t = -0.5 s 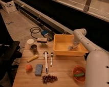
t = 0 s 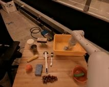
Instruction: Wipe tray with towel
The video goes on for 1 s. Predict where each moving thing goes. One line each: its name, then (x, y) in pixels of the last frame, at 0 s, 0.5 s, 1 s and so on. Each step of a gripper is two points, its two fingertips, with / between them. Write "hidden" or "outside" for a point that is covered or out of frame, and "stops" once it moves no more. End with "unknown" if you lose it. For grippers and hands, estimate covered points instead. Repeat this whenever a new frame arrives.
small gray towel: (66, 48) (68, 50) (71, 49)
robot's right gripper: (68, 48)/(68, 48) (70, 51)/(70, 50) (74, 49)/(74, 49)

